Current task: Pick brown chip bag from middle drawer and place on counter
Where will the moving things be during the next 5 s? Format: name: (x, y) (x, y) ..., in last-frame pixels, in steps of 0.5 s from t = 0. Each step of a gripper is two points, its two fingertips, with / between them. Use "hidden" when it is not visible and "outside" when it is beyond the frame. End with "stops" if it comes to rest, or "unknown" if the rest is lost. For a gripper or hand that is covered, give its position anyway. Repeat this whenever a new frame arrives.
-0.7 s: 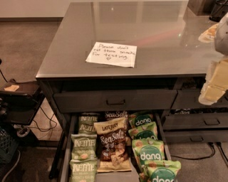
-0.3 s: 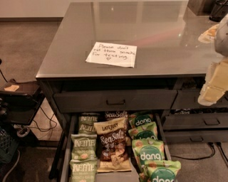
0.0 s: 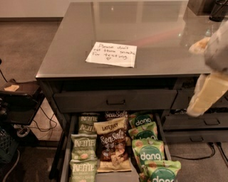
robot gripper: (192, 113)/(190, 50) (163, 136)/(163, 76) (140, 151)/(143, 95) (128, 157)/(132, 106) (129, 157)/(133, 106) (122, 160)/(124, 110) (115, 164)/(115, 115) (111, 156)/(109, 117) (111, 154)/(110, 118) (113, 151)/(112, 119) (115, 147)/(114, 125)

